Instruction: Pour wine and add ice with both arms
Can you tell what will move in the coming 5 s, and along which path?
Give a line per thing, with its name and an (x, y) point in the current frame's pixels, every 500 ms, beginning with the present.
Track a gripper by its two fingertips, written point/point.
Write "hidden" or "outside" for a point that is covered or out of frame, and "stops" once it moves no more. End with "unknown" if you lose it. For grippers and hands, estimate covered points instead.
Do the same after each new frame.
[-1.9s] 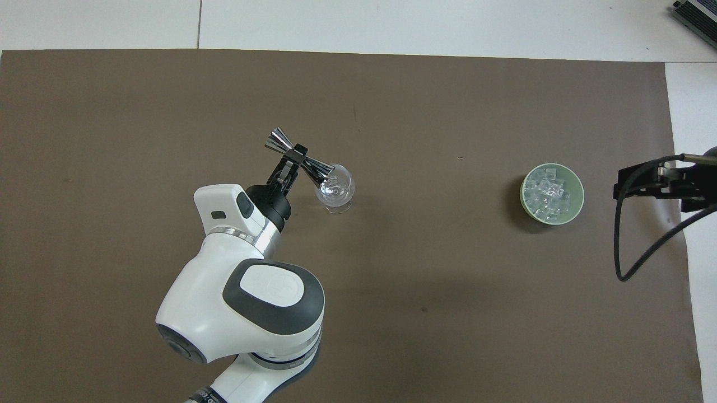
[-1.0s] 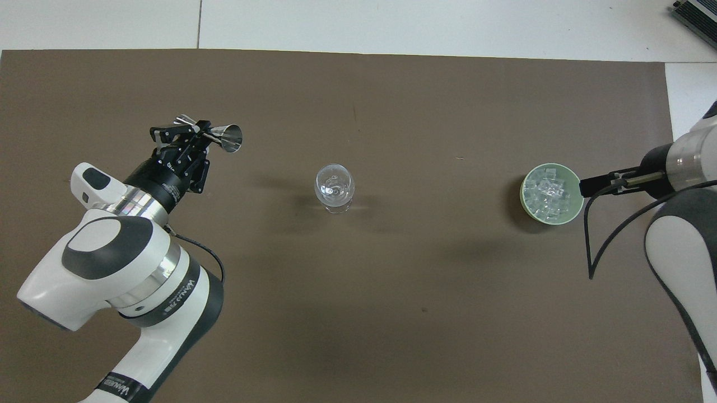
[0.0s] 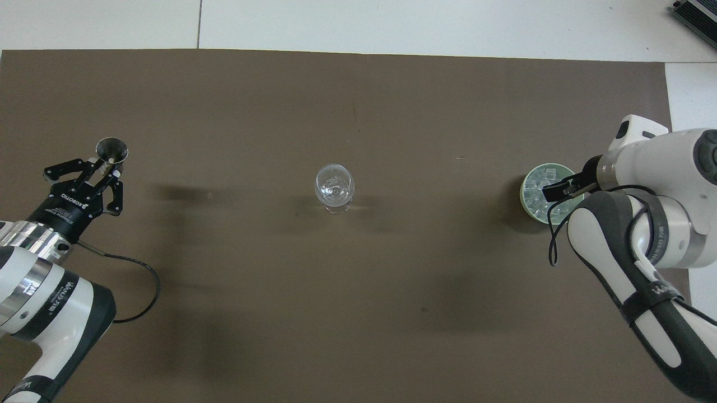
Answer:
steel jigger: (112, 156) (100, 170) (106, 177) (99, 172) stops
robot's left gripper: (107, 152)/(118, 158) (98, 166)/(108, 171) (106, 171)/(115, 176) (99, 167)/(108, 171) stops
robot's right gripper: (586, 172)/(547, 189) (574, 181)/(539, 197) (566, 186)/(541, 198) (566, 186)/(542, 197) (562, 188)/(545, 196) (560, 189)/(547, 195) (568, 183)/(555, 188) (572, 178)/(557, 181) (568, 177)/(551, 179) (543, 177)/(525, 177) (510, 172)/(492, 170)

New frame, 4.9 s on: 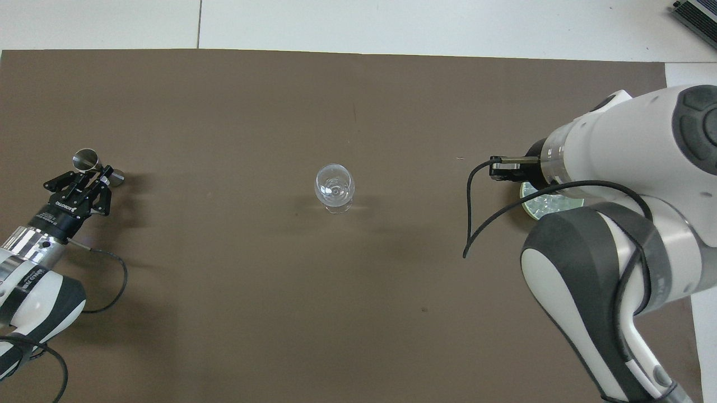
robot's left gripper: (98, 162)/(109, 166) (95, 160)/(110, 167) (91, 161)/(112, 169) (80, 161)/(117, 177) (76, 162)/(113, 178) (66, 159)/(106, 175) (61, 156)/(103, 173) (63, 148)/(107, 168) (61, 121)/(104, 157) (71, 108)/(86, 157) (88, 135)/(63, 178)
robot's right gripper: (518, 175)/(499, 174) (468, 165)/(450, 161) (410, 165)/(393, 160) (361, 179)/(344, 175) (345, 183)/(329, 179) (343, 176)/(326, 173) (336, 176)/(320, 174) (338, 174)/(321, 172) (338, 174)/(321, 172) (343, 174)/(316, 170) (357, 165)/(309, 157)

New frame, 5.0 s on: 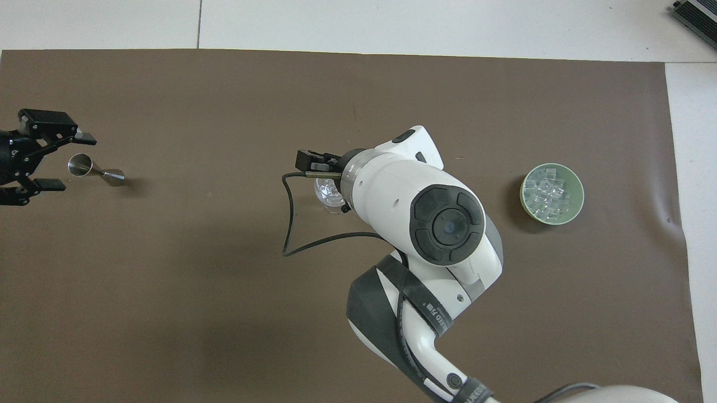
robot's left gripper: (90, 139)/(62, 181) (89, 163)/(40, 198) (60, 172)/(1, 203) (68, 173)/(7, 202) (57, 176)/outside (66, 175)/outside (59, 177)/outside (58, 186)/outside (63, 173)/outside (58, 172)/outside (58, 172)/outside
robot's right gripper: (360, 165)/(312, 156) (421, 158)/(372, 147) (503, 152)/(452, 140) (570, 159)/(516, 148) (631, 171)/(573, 162) (685, 181)/(623, 175) (714, 194)/(648, 187) outside/(660, 189) outside/(654, 197) (716, 206)/(650, 201) (714, 206)/(648, 201)

